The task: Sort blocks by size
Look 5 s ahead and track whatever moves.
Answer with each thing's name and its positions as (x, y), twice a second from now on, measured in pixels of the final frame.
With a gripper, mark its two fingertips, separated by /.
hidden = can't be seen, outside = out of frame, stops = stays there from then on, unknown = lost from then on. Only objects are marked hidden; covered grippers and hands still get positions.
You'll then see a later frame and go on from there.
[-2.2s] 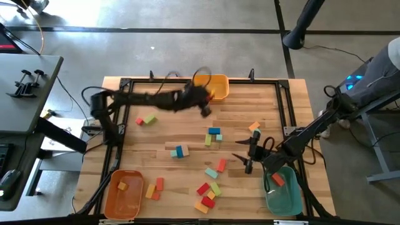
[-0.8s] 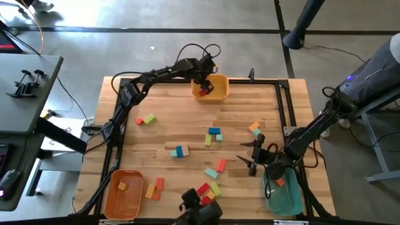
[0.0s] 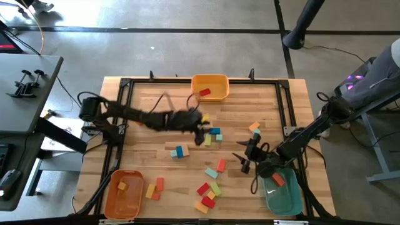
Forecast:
orange rectangular block: (254, 126) (254, 126) (254, 126) (254, 126) (254, 126) (254, 126) (254, 126) (254, 126) (253, 126) (243, 101) (236, 89)
small teal cube: (256, 132) (256, 132) (256, 132) (256, 132) (256, 132) (256, 132) (256, 132) (257, 131) (257, 130) (254, 122) hidden
robot's left gripper: (210, 125)/(212, 131) (208, 134)/(210, 141) (208, 140)/(209, 147) (208, 140)/(209, 147) (208, 140)/(209, 147) (207, 138)/(209, 145) (207, 137)/(209, 144) (207, 137)/(209, 144) (207, 135)/(209, 141) (207, 136)/(209, 143) (207, 138)/(209, 145)
robot's right gripper: (231, 152)/(235, 142) (222, 145)/(226, 135) (222, 152)/(224, 141) (222, 153)/(224, 143) (231, 144)/(234, 135) (247, 141)/(252, 133) (255, 136)/(261, 128) (255, 135)/(261, 130) (254, 134)/(260, 129) (252, 137)/(253, 135) (247, 131)/(247, 130)

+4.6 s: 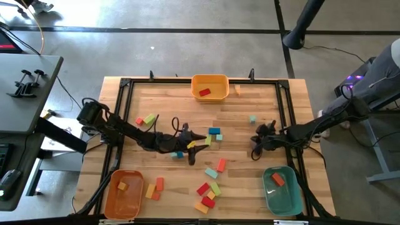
orange rectangular block: (238, 89) (236, 89) (235, 89) (235, 88) (234, 88) hidden (238, 114) (237, 130) (239, 149) (228, 142) (219, 118)
robot's left gripper: (207, 138)/(209, 145) (207, 138)/(209, 145) (207, 138)/(209, 145) (207, 138)/(209, 145) (207, 138)/(209, 145) (207, 140)/(208, 146) (206, 142)/(207, 149) (208, 139)/(209, 147) (208, 142)/(209, 149) (209, 150)/(208, 158) (206, 110)/(208, 117)
robot's right gripper: (250, 139)/(251, 139) (246, 121)/(246, 120) (239, 99)/(245, 94) (235, 93)/(241, 88) (235, 96)/(239, 92) (243, 98)/(246, 95) (246, 111)/(249, 108) (235, 134)/(236, 130) (247, 156)/(247, 150) (226, 154)/(226, 149) (219, 112)/(221, 108)

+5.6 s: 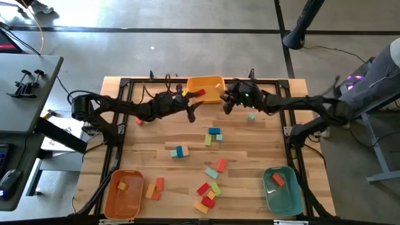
orange rectangular block: (221, 90) hidden hidden hidden (210, 90) (211, 91) stops
robot's left gripper: (201, 94)/(204, 100) (196, 77)/(200, 82) (206, 106)/(208, 112) (192, 111)/(196, 117) (179, 96)/(183, 101) (180, 99)/(185, 104) (181, 101)/(186, 106) (191, 108)/(193, 113) (197, 107)/(199, 111) (196, 98)/(199, 100) (194, 96)/(197, 99)
robot's right gripper: (220, 95)/(223, 92) (211, 90)/(213, 86) (211, 93)/(214, 90) (212, 97)/(215, 94) (212, 95)/(216, 92) (214, 97)/(218, 94) (211, 93)/(216, 88) (202, 88)/(205, 79) (213, 109)/(214, 101) (223, 107)/(226, 101) (221, 108)/(225, 102)

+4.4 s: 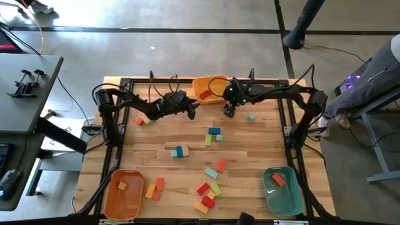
small teal cube: (252, 116) (252, 116) (252, 116) hidden hidden hidden hidden hidden hidden (219, 129) (218, 132)
robot's left gripper: (197, 100)/(200, 104) (194, 94)/(197, 97) (189, 97)/(191, 100) (188, 125)/(189, 130) (177, 130)/(178, 134) (187, 111)/(188, 116) (194, 122)/(195, 127) (197, 121)/(197, 126) (197, 121)/(197, 126) (200, 127)/(199, 132) (217, 127)/(214, 136)
robot's right gripper: (224, 108)/(227, 101) (220, 107)/(224, 101) (226, 114)/(229, 107) (233, 129)/(236, 121) (230, 131)/(233, 123) (246, 117)/(253, 112) (250, 118)/(257, 114) (247, 119)/(252, 116) (233, 125)/(236, 121) (217, 134)/(217, 129) (217, 136)/(217, 131)

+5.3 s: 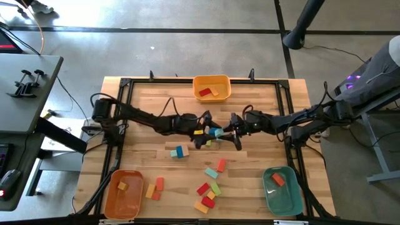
small teal cube: (219, 133) (219, 135) (218, 135) (205, 130) (175, 144) (157, 165) hidden hidden hidden (129, 179) (129, 179)
robot's left gripper: (222, 128)/(218, 136) (224, 133)/(221, 140) (223, 135)/(222, 140) (209, 124)/(209, 129) (176, 136)/(177, 142) (139, 177)/(143, 181) (129, 183)/(133, 188) (130, 170)/(137, 178) (159, 140)/(166, 149) (169, 143)/(173, 148) (190, 138)/(192, 142)
robot's right gripper: (218, 137)/(218, 133) (219, 139)/(219, 134) (219, 139)/(219, 135) (219, 137)/(221, 130) (218, 136)/(218, 127) (217, 132)/(216, 123) (218, 135)/(217, 126) (218, 144)/(216, 134) (221, 149)/(218, 138) (228, 149)/(226, 137) (227, 167)/(221, 158)

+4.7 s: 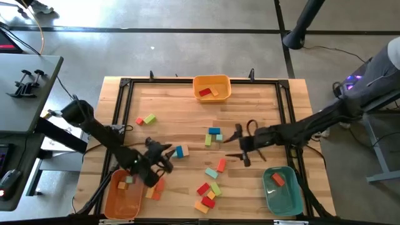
coral rectangular block: (221, 165) (221, 165) (221, 165) (218, 164) (244, 163) hidden hidden hidden (274, 203) stops
robot's left gripper: (173, 145)/(176, 149) (194, 134)/(197, 138) (196, 132)/(198, 136) (196, 132)/(198, 136) (197, 133)/(198, 138) (196, 128)/(198, 133) (196, 129)/(198, 133) (197, 146)/(198, 151) (190, 203)/(190, 205) (199, 210)/(199, 210) (199, 206)/(199, 206)
robot's right gripper: (225, 156)/(222, 144) (228, 169)/(221, 160) (223, 172)/(216, 164) (219, 166)/(216, 162) (244, 166)/(244, 161) (275, 191)/(278, 187) (275, 192)/(283, 185) (253, 181)/(256, 169) (224, 199)/(221, 186) (211, 204)/(210, 191) (210, 201)/(210, 189)

